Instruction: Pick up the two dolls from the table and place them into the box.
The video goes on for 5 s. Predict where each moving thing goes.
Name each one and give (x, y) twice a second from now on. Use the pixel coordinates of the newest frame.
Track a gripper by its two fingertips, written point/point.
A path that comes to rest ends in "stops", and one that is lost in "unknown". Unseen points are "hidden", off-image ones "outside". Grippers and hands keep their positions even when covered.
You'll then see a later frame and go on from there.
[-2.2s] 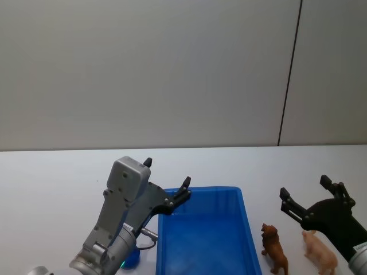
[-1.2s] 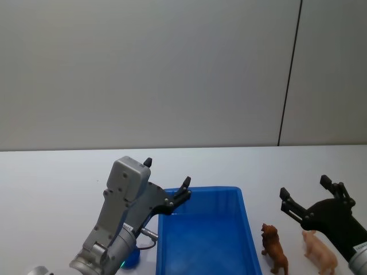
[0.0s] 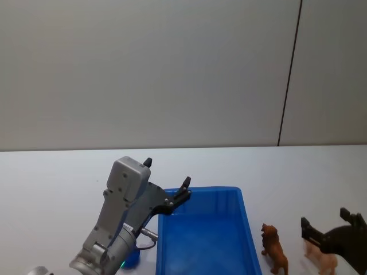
pink toy pig: (320, 253) (320, 252) (320, 250) (316, 242) (299, 214) (255, 199) (207, 235) (189, 254) stops
robot's right gripper: (303, 221)/(340, 211) (304, 245)/(339, 236) (310, 258)/(331, 252) (314, 251)/(327, 247) (293, 222)/(306, 217) (252, 210)/(263, 203) (219, 212)/(241, 198) (231, 211)/(262, 195) (261, 215)/(294, 202) (267, 238)/(300, 226) (261, 258)/(293, 246)

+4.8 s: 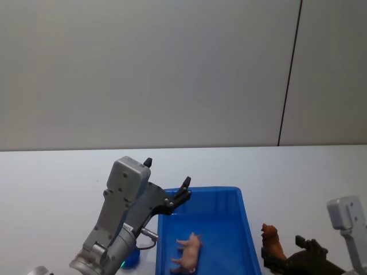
brown toy lion: (275, 249) (276, 248) (278, 246) (277, 233) (270, 218) (249, 228) (228, 239) (219, 243) stops
robot's left gripper: (149, 161)/(186, 179) (149, 161)/(186, 179) (149, 161)/(186, 179) (149, 161)/(186, 179) (149, 161)/(186, 179) (149, 161)/(186, 179) (149, 161)/(186, 179) (149, 161)/(186, 179) (149, 161)/(186, 180) (137, 168)/(174, 185) (118, 187)/(154, 202)
robot's right gripper: (263, 251)/(295, 240) (262, 266)/(291, 255) (273, 268)/(288, 262) (280, 253)/(289, 249) (271, 230)/(280, 225) (243, 215)/(252, 210) (224, 215)/(245, 203) (240, 210)/(273, 196) (265, 206)/(301, 194) (273, 204)/(310, 194) (276, 204)/(312, 194)

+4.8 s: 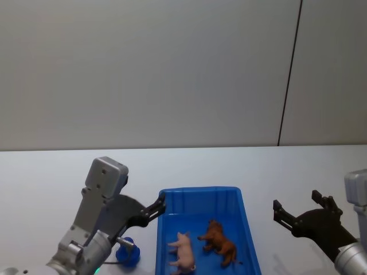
round blue toy: (128, 254) (128, 254) (128, 254) (128, 254) (129, 250) (135, 229) (148, 202) (173, 190) (189, 190) (202, 190) (203, 190)
robot's left gripper: (125, 179)/(161, 195) (112, 201)/(146, 216) (108, 221)/(141, 235) (113, 232)/(137, 244) (122, 239)/(131, 244) (129, 221)/(135, 224) (144, 190)/(148, 192) (174, 180)/(177, 182) (193, 180)/(195, 182) (199, 181)/(201, 182) (200, 181)/(202, 183)

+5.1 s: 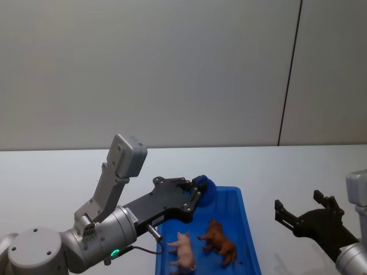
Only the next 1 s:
round blue toy: (204, 190) (201, 197) (205, 253)
robot's left gripper: (200, 181)/(202, 183) (198, 176)/(209, 185) (192, 170)/(217, 191)

